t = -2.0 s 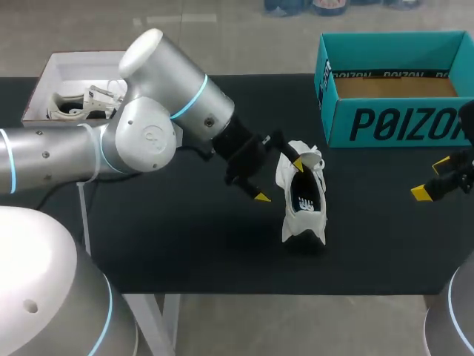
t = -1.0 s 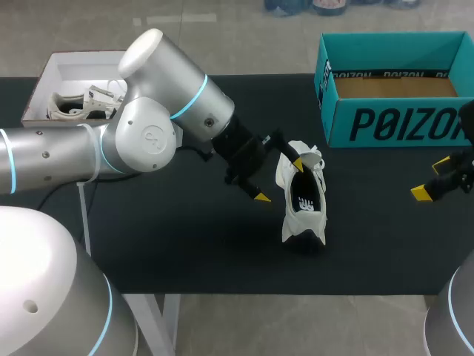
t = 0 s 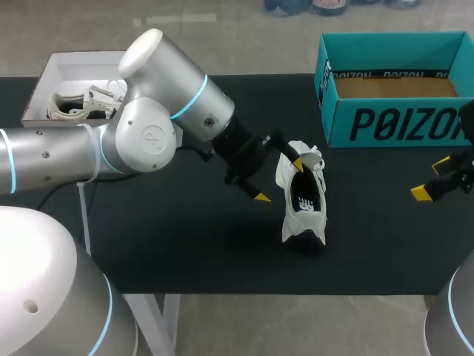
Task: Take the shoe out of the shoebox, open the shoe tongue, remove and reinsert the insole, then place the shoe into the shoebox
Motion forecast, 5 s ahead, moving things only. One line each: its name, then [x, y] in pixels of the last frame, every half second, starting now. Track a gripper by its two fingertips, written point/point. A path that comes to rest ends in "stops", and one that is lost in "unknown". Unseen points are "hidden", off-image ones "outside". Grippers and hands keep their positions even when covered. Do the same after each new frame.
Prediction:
robot's left gripper: [299, 172]/[270, 199] [296, 172]/[262, 192] [297, 185]/[287, 188] [306, 198]/[306, 198] [309, 216]/[309, 216] [308, 213]/[308, 213] [302, 209]/[302, 209] [305, 218]/[305, 218] [307, 202]/[307, 202] [305, 192]/[305, 192] [299, 187]/[299, 187]

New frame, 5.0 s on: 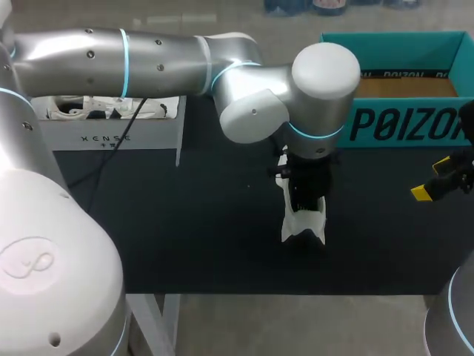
robot's left gripper: [299, 187]/[299, 187] [312, 192]/[289, 197] [318, 185]/[284, 194] [320, 168]/[284, 176] [306, 153]/[281, 160] [297, 167]/[297, 167] [292, 167]/[292, 167] [284, 181]/[279, 184] [296, 173]/[269, 191] [293, 183]/[274, 211] [286, 185]/[284, 216]

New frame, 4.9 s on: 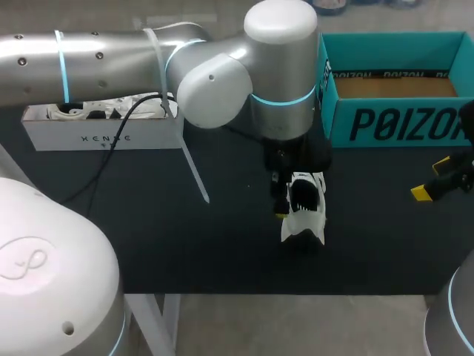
white sneaker with black logo: [302, 194] [302, 194] [302, 194] [302, 194] [302, 194] [292, 193] [284, 183] [268, 161] [243, 151] [217, 143] [218, 138]
robot's left gripper: [287, 185]/[283, 216] [288, 189]/[289, 221] [307, 207]/[312, 239] [304, 213]/[311, 244] [303, 218]/[309, 245] [303, 229]/[304, 233] [300, 226]/[301, 229] [267, 197]/[266, 200] [223, 180]/[222, 182] [217, 179]/[216, 182] [215, 176]/[213, 178]

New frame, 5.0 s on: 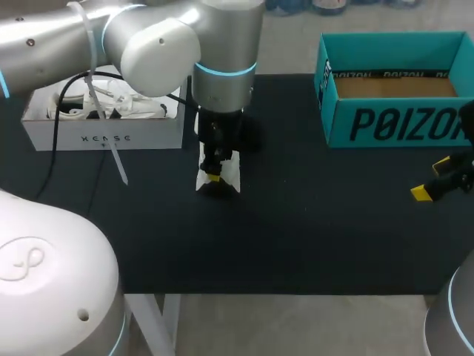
white sneaker with black logo: [218, 138] [201, 104] [154, 90] [143, 80] [133, 74] [111, 62] [89, 49] [86, 42] [98, 45] [107, 60] [113, 74]
robot's left gripper: [215, 176]/[213, 178] [161, 131]/[158, 133] [93, 102]/[89, 103] [91, 101]/[88, 102] [81, 87]/[78, 88] [39, 54]/[35, 54] [15, 42]/[12, 42] [24, 35]/[20, 35] [42, 38]/[38, 37] [53, 54]/[49, 54] [60, 66]/[57, 66]

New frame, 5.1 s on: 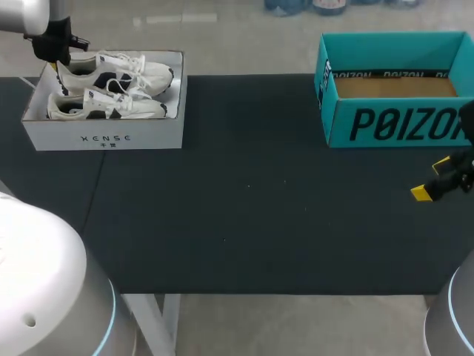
robot's left gripper: [61, 69]/[58, 69] [67, 74]/[64, 73] [68, 77]/[65, 76] [75, 66]/[50, 63] [70, 53]/[37, 53] [67, 55]/[33, 55] [66, 59]/[32, 60] [63, 83]/[28, 85] [62, 100]/[28, 104] [71, 100]/[38, 105] [69, 102]/[39, 106]

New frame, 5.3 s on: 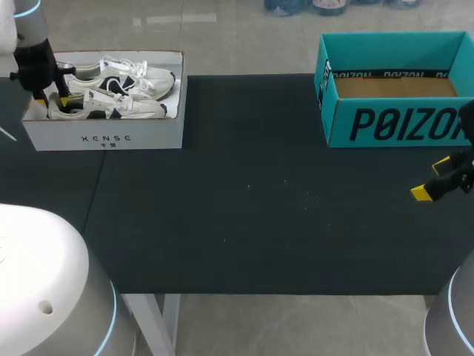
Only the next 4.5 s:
white sneaker with black logo: [107, 111] [108, 110] [106, 102] [108, 85] [125, 73] [189, 102] [243, 143] [255, 161] [266, 178] [273, 188]
robot's left gripper: [63, 105]/[48, 107] [55, 107]/[52, 107] [51, 96]/[48, 96] [48, 72]/[45, 72] [67, 62]/[64, 62] [129, 89]/[125, 89] [183, 128]/[179, 129] [215, 156]/[212, 156] [217, 172]/[214, 172] [221, 175]/[212, 175]

